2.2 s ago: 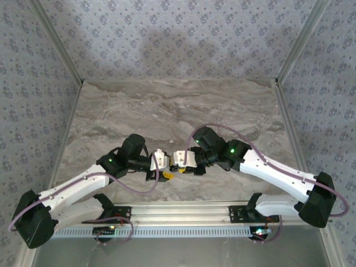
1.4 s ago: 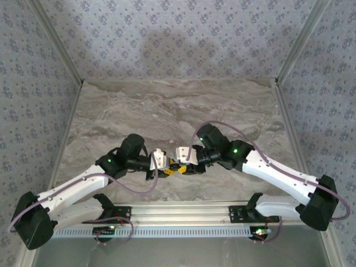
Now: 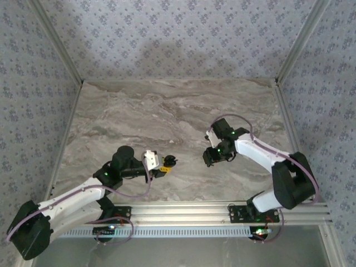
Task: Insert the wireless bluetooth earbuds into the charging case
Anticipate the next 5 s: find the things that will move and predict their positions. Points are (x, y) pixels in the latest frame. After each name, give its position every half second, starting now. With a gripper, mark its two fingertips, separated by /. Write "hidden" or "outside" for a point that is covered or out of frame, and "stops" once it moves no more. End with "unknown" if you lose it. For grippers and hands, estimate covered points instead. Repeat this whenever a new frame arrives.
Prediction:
robot's right gripper: (207, 161)/(214, 159) (206, 162)/(215, 160) (204, 166)/(212, 164) (206, 163)/(214, 161) (205, 165)/(214, 163) (206, 169)/(213, 167) (209, 162)/(216, 159) (205, 164)/(212, 160) (205, 166)/(211, 163) stops

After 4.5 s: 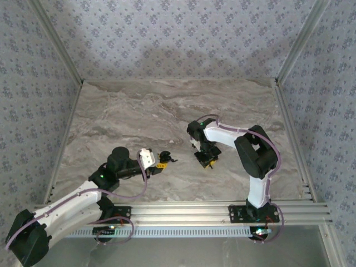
black charging case: (165, 157) (168, 156) (171, 154) (175, 151) (175, 150) (175, 150) (175, 150) (175, 149) (174, 148) (172, 146) (167, 143)
robot's left gripper: (165, 160)/(167, 164) (167, 161)/(168, 165) (172, 158)/(173, 161) (175, 154)/(176, 157) (175, 152)/(177, 155) (175, 152)/(177, 155) (175, 152)/(177, 156) (175, 152)/(176, 155) (175, 152)/(177, 155) (173, 150)/(174, 153) (168, 146)/(170, 149)
robot's right gripper: (207, 166)/(211, 164) (208, 165)/(211, 164) (198, 148)/(201, 147) (188, 142)/(191, 141) (178, 147)/(181, 145) (177, 148)/(180, 146) (176, 150)/(179, 148) (176, 152)/(182, 147) (180, 148)/(187, 142) (195, 147)/(205, 144) (201, 148)/(210, 146)

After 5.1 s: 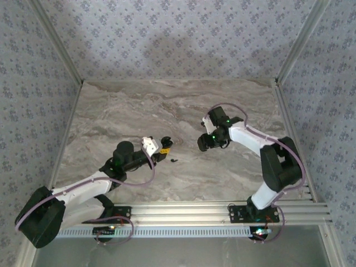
black charging case: (166, 142) (164, 141) (164, 142) (164, 142) (163, 143) (163, 143) (162, 144) (162, 144) (163, 144) (169, 142) (178, 138)
robot's left gripper: (167, 145)/(169, 149) (165, 144)/(167, 147) (164, 145)/(166, 148) (164, 145)/(166, 148) (163, 146)/(165, 149) (163, 147)/(165, 149) (163, 147)/(165, 150) (163, 147)/(165, 150) (163, 148)/(165, 151) (169, 148)/(171, 151) (178, 142)/(179, 145)
robot's right gripper: (201, 147)/(209, 145) (197, 147)/(205, 145) (199, 153)/(207, 151) (197, 152)/(205, 149) (197, 149)/(205, 146) (198, 150)/(205, 147) (199, 151)/(204, 149) (199, 150)/(203, 148) (201, 150)/(203, 149) (200, 145)/(202, 145) (195, 136)/(197, 136)

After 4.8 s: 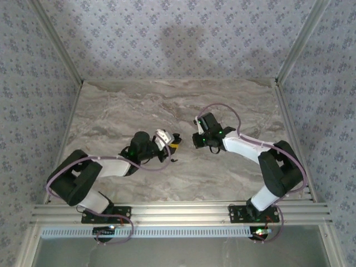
black charging case: (176, 139) (180, 136) (183, 134) (184, 132) (184, 131) (184, 131) (185, 131) (185, 132) (186, 132) (186, 134) (187, 138)
robot's left gripper: (176, 142)/(178, 145) (181, 140)/(183, 143) (184, 137)/(185, 140) (184, 135)/(186, 138) (185, 135)/(187, 137) (185, 134)/(187, 137) (186, 135)/(188, 137) (187, 136)/(189, 138) (187, 135)/(188, 138) (188, 138)/(188, 141) (188, 142)/(189, 145)
robot's right gripper: (195, 140)/(197, 139) (193, 129)/(195, 129) (188, 126)/(190, 125) (187, 125)/(189, 125) (187, 126)/(189, 126) (187, 126)/(189, 126) (188, 127)/(190, 126) (188, 128)/(190, 127) (190, 129)/(192, 127) (189, 131)/(190, 129) (190, 136)/(191, 133)

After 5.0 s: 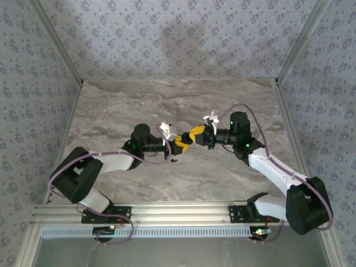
black charging case: (187, 138) (186, 136) (185, 135) (184, 135) (181, 135) (175, 136) (164, 138) (161, 139) (159, 131) (157, 122) (155, 116)
black earbud: hidden hidden (192, 135) (192, 138) (195, 145) (197, 152) (197, 162) (197, 167) (198, 165) (199, 164) (200, 163)
robot's left gripper: (188, 142)/(189, 145) (187, 139)/(187, 142) (187, 138)/(187, 141) (186, 139)/(187, 142) (184, 139)/(185, 143) (174, 139)/(176, 142) (163, 142)/(165, 144) (161, 143)/(163, 146) (160, 139)/(163, 142) (155, 120)/(158, 122) (154, 120)/(157, 122)
robot's right gripper: (190, 136)/(191, 133) (193, 137)/(193, 135) (193, 136)/(194, 134) (193, 140)/(194, 138) (197, 143)/(198, 142) (199, 151)/(201, 150) (196, 162)/(197, 162) (197, 166)/(199, 165) (197, 159)/(202, 157) (198, 147)/(205, 151) (202, 155)/(208, 160)

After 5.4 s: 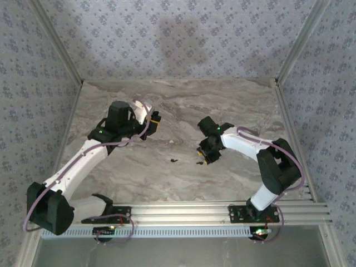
black charging case: (156, 117) (155, 117) (154, 118) (154, 120) (157, 126) (167, 131) (178, 126) (181, 121) (182, 117) stops
black earbud: (200, 163) (197, 162) (197, 162) (197, 162) (198, 151) (198, 136) (190, 123) hidden hidden (187, 114) (187, 114)
robot's left gripper: (155, 122)/(158, 124) (155, 123)/(157, 125) (154, 123)/(157, 124) (154, 125)/(156, 126) (156, 134)/(158, 136) (168, 137)/(170, 139) (178, 132)/(179, 134) (181, 126)/(182, 129) (182, 122)/(184, 125) stops
robot's right gripper: (201, 155)/(205, 161) (199, 157)/(202, 162) (199, 158)/(201, 163) (200, 160)/(201, 163) (201, 147)/(203, 150) (200, 132)/(202, 134) (193, 116)/(195, 117) (186, 115)/(189, 117) (187, 114)/(190, 115) (189, 107)/(192, 108) (188, 107)/(191, 108)

